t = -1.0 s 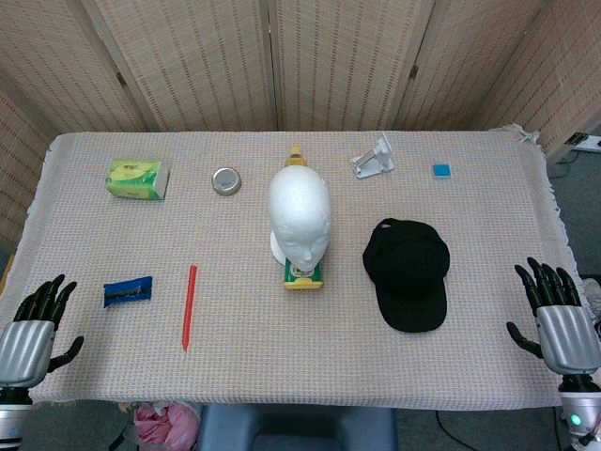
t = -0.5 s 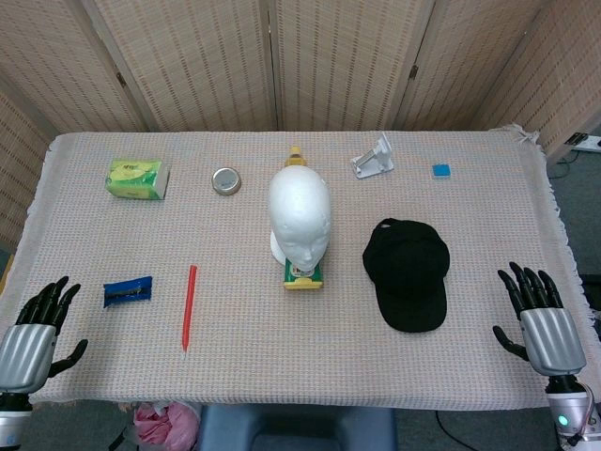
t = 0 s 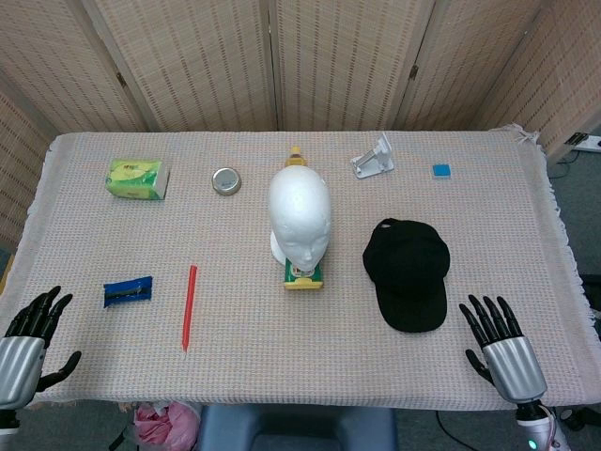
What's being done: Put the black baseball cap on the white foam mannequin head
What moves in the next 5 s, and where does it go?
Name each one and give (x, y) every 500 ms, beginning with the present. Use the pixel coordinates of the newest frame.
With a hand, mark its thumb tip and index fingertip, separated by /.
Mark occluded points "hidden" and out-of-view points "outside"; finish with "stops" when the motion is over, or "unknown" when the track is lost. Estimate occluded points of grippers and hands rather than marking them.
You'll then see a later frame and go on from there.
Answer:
black baseball cap: (407, 272) (407, 272) (406, 272) (405, 271) (403, 268) (406, 260) (415, 244) (435, 224) (427, 191) (373, 153) (330, 137)
left robot hand: (78, 353)/(70, 296) (75, 361)/(69, 303) (68, 362)/(60, 302) (61, 362)/(51, 301) (56, 360)/(43, 300) (51, 361)/(35, 301) (48, 364)/(29, 303) (45, 365)/(27, 305) (45, 365)/(27, 304) (37, 359)/(17, 297) (29, 353)/(7, 292)
right robot hand: (468, 351)/(461, 305) (445, 356)/(443, 316) (434, 344)/(434, 304) (425, 331)/(426, 298) (423, 321)/(425, 296) (431, 304)/(435, 291) (445, 280)/(450, 273) (465, 263)/(458, 260) (462, 235)/(455, 228) (406, 193)/(398, 187) (356, 169)/(347, 165)

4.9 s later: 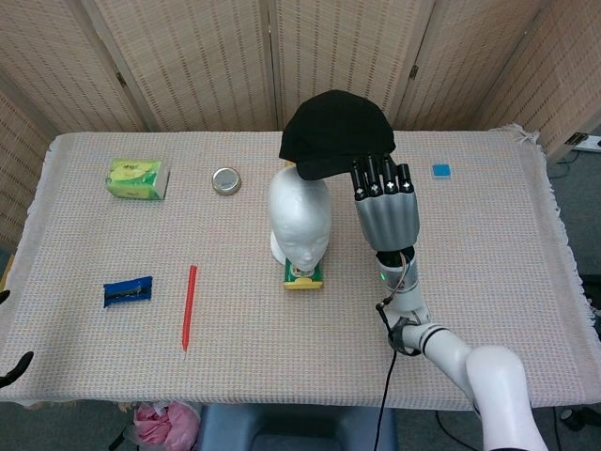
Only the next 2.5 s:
black baseball cap: (338, 134) (299, 149) (305, 180) (307, 205) (304, 220) (303, 223)
right robot hand: (364, 167)/(355, 163) (325, 178)/(316, 174) (332, 219)/(324, 216) (330, 248)/(322, 248) (323, 261)/(311, 242) (355, 283)/(348, 246)

